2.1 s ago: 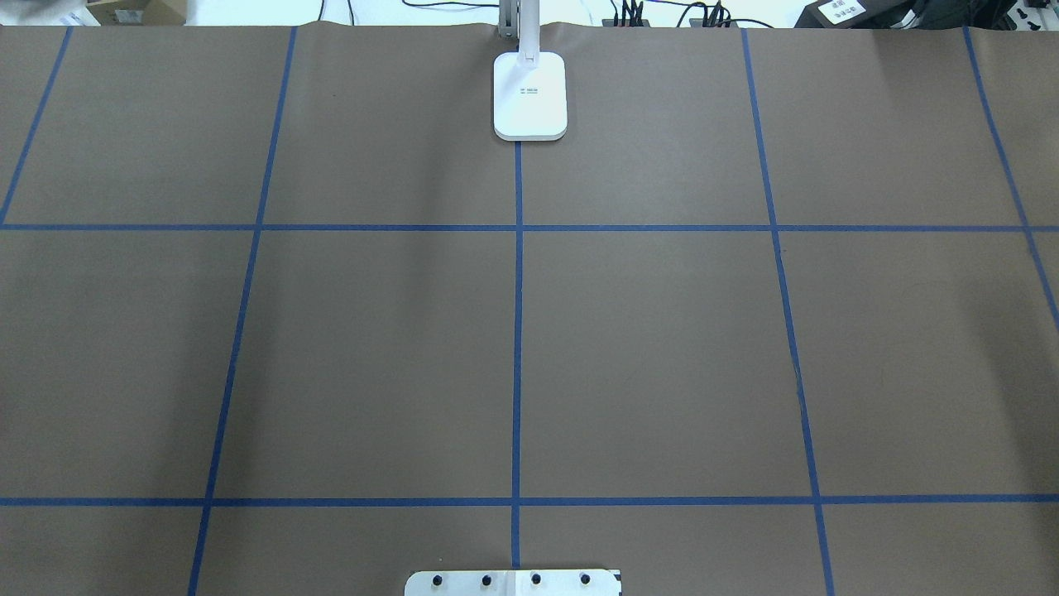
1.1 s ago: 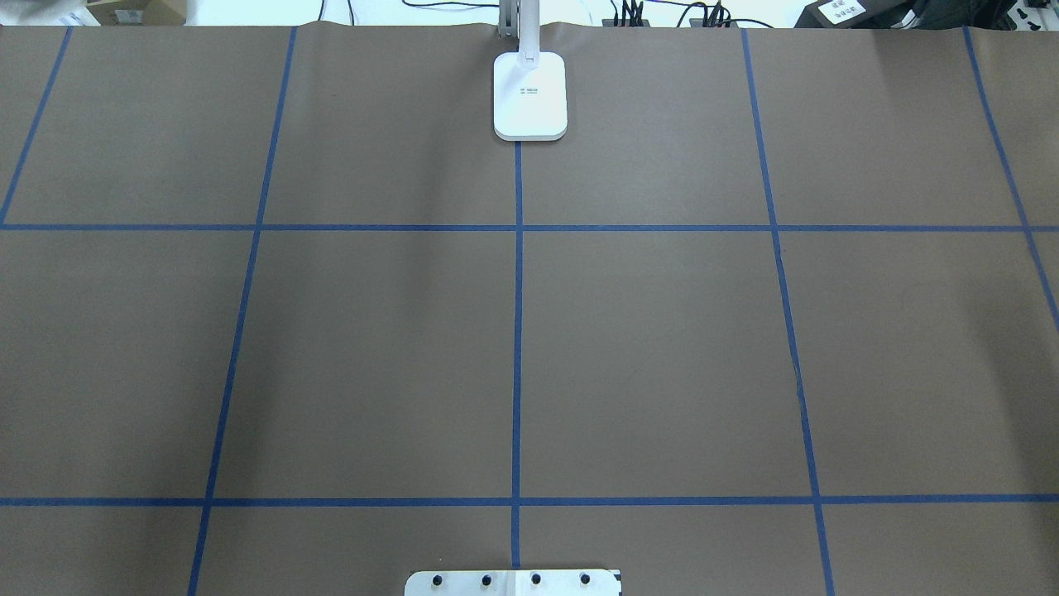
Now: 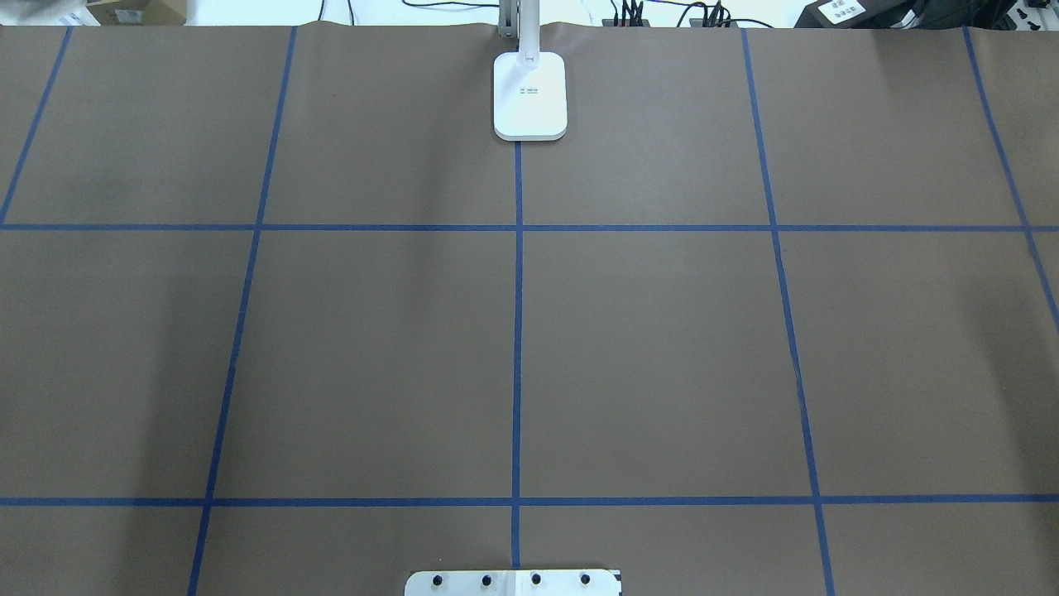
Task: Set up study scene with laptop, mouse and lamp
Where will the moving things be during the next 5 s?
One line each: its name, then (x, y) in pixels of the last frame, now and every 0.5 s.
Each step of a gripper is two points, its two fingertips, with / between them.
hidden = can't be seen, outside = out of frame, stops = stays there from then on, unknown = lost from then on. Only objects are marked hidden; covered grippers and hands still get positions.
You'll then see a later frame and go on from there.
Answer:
grey open laptop: hidden hidden hidden hidden hidden hidden hidden hidden hidden (21, 237) (78, 180)

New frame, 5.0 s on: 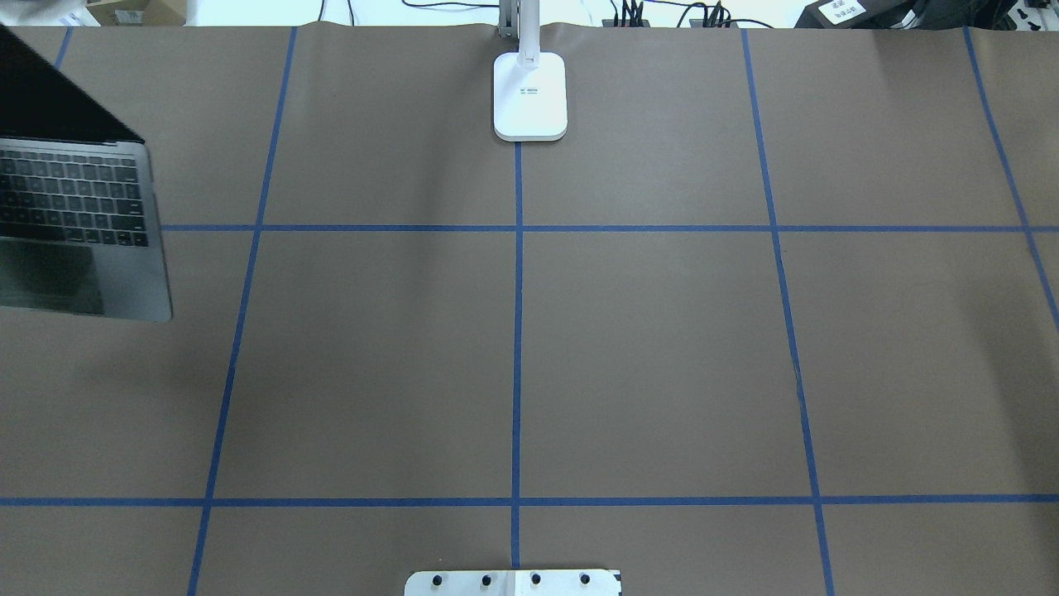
grey open laptop: (53, 187) (245, 205) (342, 240) (386, 249) (403, 247) stops
left gripper: outside (212, 108)/(215, 94) (290, 126)/(293, 114) (355, 138)/(358, 126) (381, 139)/(384, 127) (385, 144)/(396, 114) (368, 151)/(390, 96) (238, 154)/(276, 95) (108, 156)/(162, 93) outside outside

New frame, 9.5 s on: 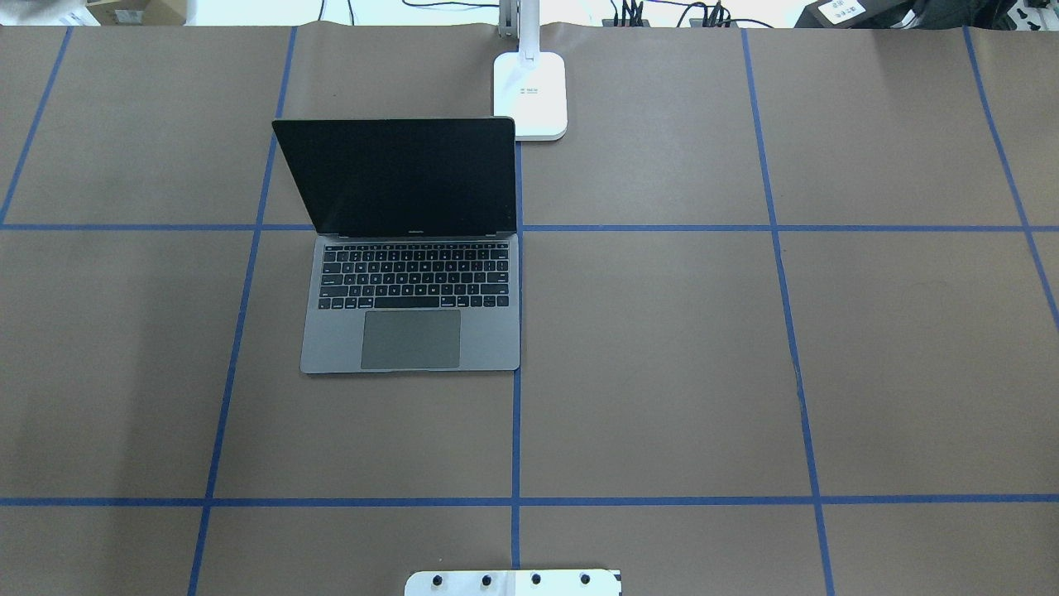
black mouse pad: hidden hidden hidden hidden hidden hidden (1036, 425) (967, 340) (883, 236) (755, 251) (660, 323)
right gripper: outside outside outside outside outside outside outside outside (935, 195)/(938, 202) (801, 225)/(804, 231) (693, 297)/(697, 303)

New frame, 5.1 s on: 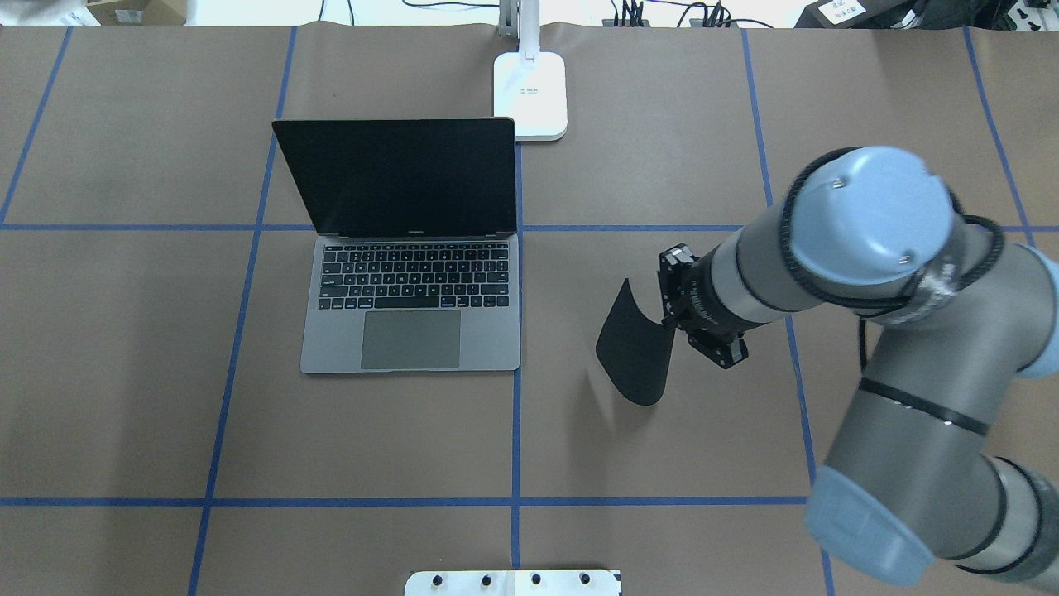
black mouse pad: (634, 346) (626, 340) (613, 306) (602, 282) stops
right gripper: (664, 320)/(667, 326) (628, 303)/(633, 308) (606, 265)/(611, 270) (590, 238)/(595, 243) (583, 237)/(588, 242) (566, 220)/(598, 254) (598, 202)/(647, 247) (654, 195)/(717, 234) (790, 208)/(860, 228) (937, 234)/(1004, 233) outside

